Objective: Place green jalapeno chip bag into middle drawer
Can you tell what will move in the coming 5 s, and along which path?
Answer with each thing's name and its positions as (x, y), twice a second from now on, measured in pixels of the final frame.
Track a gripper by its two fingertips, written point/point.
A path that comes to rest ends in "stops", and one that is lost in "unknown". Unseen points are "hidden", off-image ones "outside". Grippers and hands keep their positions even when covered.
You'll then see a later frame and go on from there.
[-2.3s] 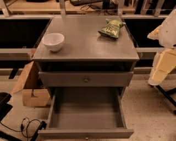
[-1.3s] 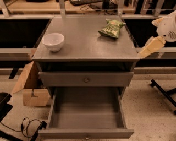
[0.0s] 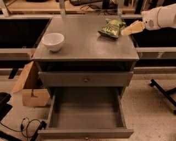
green jalapeno chip bag: (112, 29) (112, 29) (112, 29) (111, 28) (109, 28) (109, 27) (109, 24) (119, 21) (128, 18) (134, 39) (139, 59)
robot gripper: (122, 33)/(142, 13) (114, 33)/(133, 15) (106, 34)/(123, 18) (104, 34)/(118, 22) (106, 32)/(114, 25) (106, 31)/(110, 27) (107, 28)/(109, 25) (116, 25)/(118, 21) (125, 21)/(127, 18) (131, 41)/(133, 36) (136, 61)/(138, 55)

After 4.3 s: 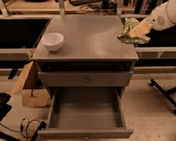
green jalapeno chip bag: (133, 32) (137, 52) (135, 64) (129, 70) (123, 77) (109, 93) (94, 108) (89, 110) (89, 110) (90, 111) (91, 114)
robot gripper: (130, 34)/(131, 30) (135, 54)/(136, 49) (132, 66)/(134, 60) (127, 74)/(128, 68) (121, 81)/(122, 76) (106, 95)/(108, 91) (92, 109)/(93, 106) (87, 111)/(88, 107) (87, 111)/(88, 107) (87, 111)/(89, 107) (86, 112)/(91, 105)

